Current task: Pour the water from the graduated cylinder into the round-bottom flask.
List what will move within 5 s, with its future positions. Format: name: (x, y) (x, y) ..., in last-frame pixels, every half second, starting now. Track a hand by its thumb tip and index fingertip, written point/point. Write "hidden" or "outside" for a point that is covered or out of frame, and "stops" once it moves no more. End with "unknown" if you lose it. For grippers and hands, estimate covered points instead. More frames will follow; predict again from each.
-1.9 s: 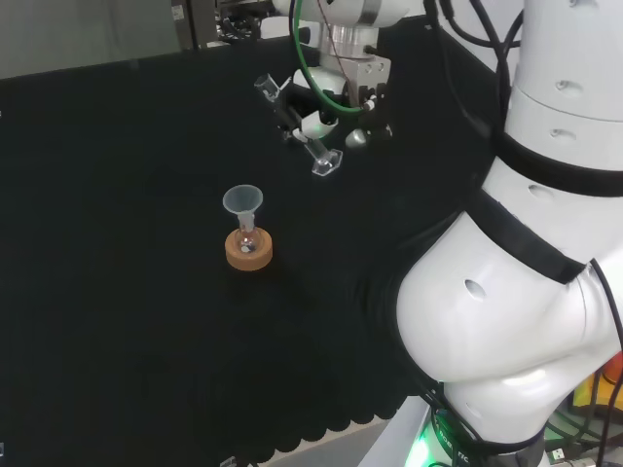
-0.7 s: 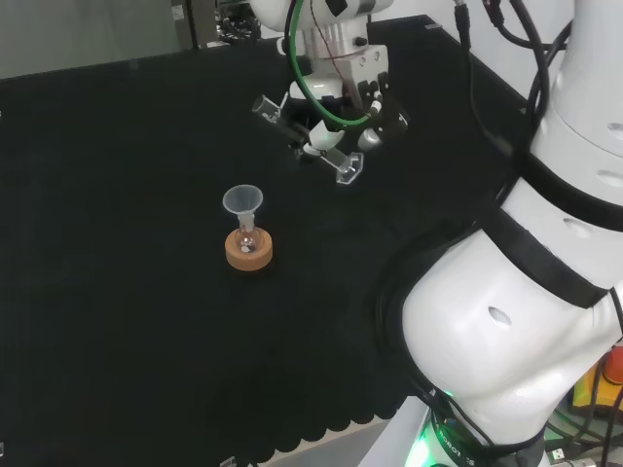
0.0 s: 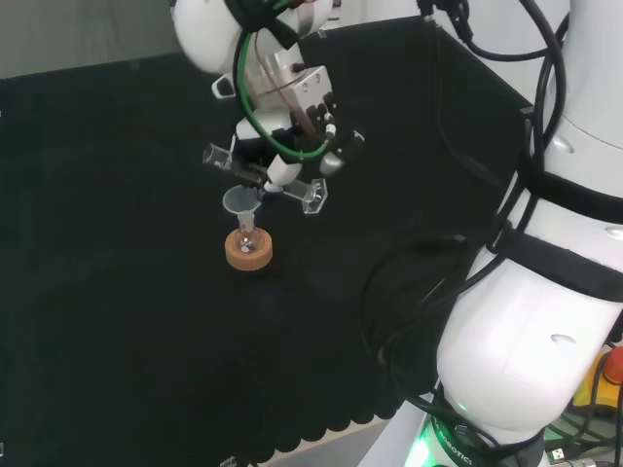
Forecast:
clear graduated cylinder: (264, 176) (319, 181) (351, 180) (368, 181) (357, 184) (342, 185) (331, 186) (325, 186) (322, 187) (320, 188) (318, 190)
five-fingered robot hand: (265, 196)/(249, 169) (317, 198)/(304, 174) (347, 197)/(334, 175) (363, 197)/(350, 175) (353, 201)/(339, 179) (340, 203)/(325, 181) (329, 203)/(313, 182) (322, 204)/(306, 182) (319, 204)/(303, 182) (317, 205)/(299, 182) (315, 207)/(297, 183)

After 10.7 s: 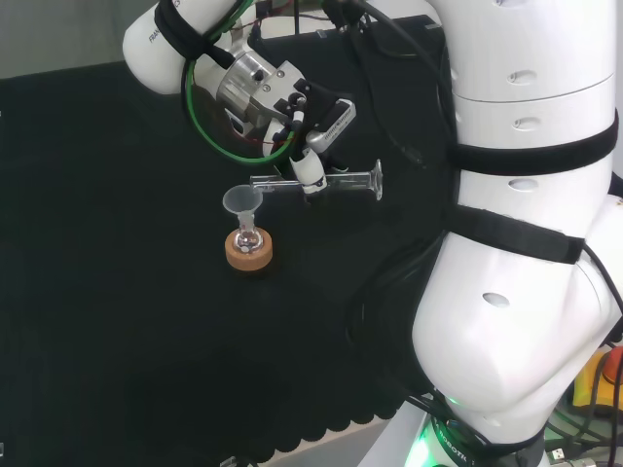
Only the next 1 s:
robot's hand: (318, 197) (316, 196) (308, 186)

